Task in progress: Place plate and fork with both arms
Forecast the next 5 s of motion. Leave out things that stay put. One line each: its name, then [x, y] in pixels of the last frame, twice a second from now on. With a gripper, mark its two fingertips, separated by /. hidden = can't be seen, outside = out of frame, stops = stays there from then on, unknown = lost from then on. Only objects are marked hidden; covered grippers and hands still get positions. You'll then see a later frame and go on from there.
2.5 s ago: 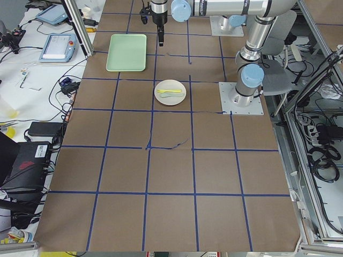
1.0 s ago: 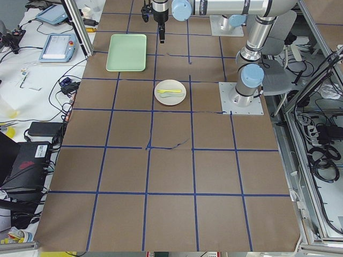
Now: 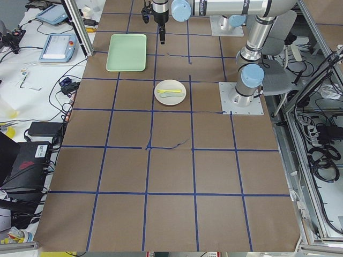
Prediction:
white round plate: [170, 92] [170, 92] [170, 92] [170, 92] [170, 92] [170, 92] [170, 92] [170, 92] [167, 90] [165, 88] [159, 83]
yellow fork: [169, 91] [169, 91] [169, 91] [169, 91] [169, 91] [169, 91] [169, 91] [169, 91] [167, 90] [165, 88] [159, 82]
pale green spoon: [171, 95] [171, 95] [171, 95] [171, 95] [171, 95] [171, 95] [171, 95] [171, 95] [169, 94] [166, 92] [163, 90]
right gripper: [162, 44]/[162, 43] [162, 56]/[162, 55] [162, 68]/[162, 67] [162, 83]/[162, 81] [163, 104]/[163, 101] [164, 107]/[164, 104] [166, 108]/[166, 105] [168, 108]/[168, 105] [164, 106]/[164, 104] [161, 104]/[161, 102] [154, 98]/[154, 96]

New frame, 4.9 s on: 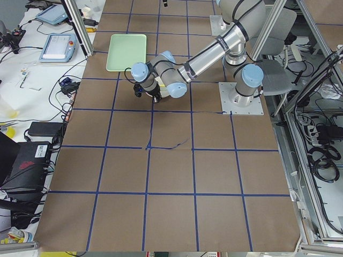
white round plate: [162, 87] [145, 68] [134, 56] [125, 48] [127, 49] stops
yellow fork: [162, 87] [150, 71] hidden hidden hidden hidden hidden [128, 50] stops
pale green spoon: [163, 90] hidden hidden hidden hidden hidden hidden [130, 54] stops
right gripper: [158, 102]/[158, 100] [140, 82]/[140, 80] [129, 69]/[129, 67] [121, 59]/[121, 57] [122, 60]/[122, 58] [124, 61]/[124, 58] [129, 59]/[129, 56] [136, 55]/[136, 53] [144, 54]/[144, 52] [152, 55]/[153, 52] [153, 55]/[154, 53]
left gripper: [166, 7]/[166, 5] [166, 7]/[166, 5] [166, 7]/[166, 5] [165, 7]/[165, 5] [165, 7]/[165, 5] [165, 7]/[165, 5] [159, 11]/[159, 9] [147, 19]/[147, 18] [138, 28]/[138, 26] [130, 36]/[130, 34] [130, 42]/[130, 39]

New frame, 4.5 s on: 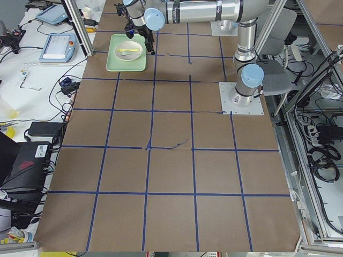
yellow fork: [128, 50] [128, 50] [128, 50] [128, 50] [128, 50] [128, 48] [128, 46] [128, 44] [128, 41] [129, 39] [129, 38]
left gripper: [130, 36]/[130, 34] [130, 42]/[130, 40] [130, 47]/[130, 45] [130, 49]/[130, 47] [131, 52]/[131, 50] [131, 50]/[131, 48] [131, 47]/[131, 46] [131, 45]/[131, 44] [132, 43]/[132, 42] [133, 42]/[133, 40] [133, 40]/[133, 39]

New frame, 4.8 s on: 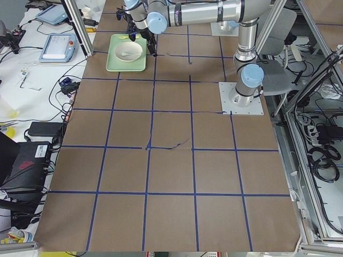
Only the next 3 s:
right gripper: [155, 56]/[155, 54] [155, 56]/[155, 53] [155, 55]/[155, 53] [154, 54]/[155, 52] [154, 49]/[154, 47] stops
left gripper: [133, 41]/[133, 39] [133, 40]/[133, 38] [133, 39]/[133, 37] [133, 37]/[133, 35] [141, 29]/[141, 27] [149, 21]/[149, 19] [156, 16]/[156, 13]

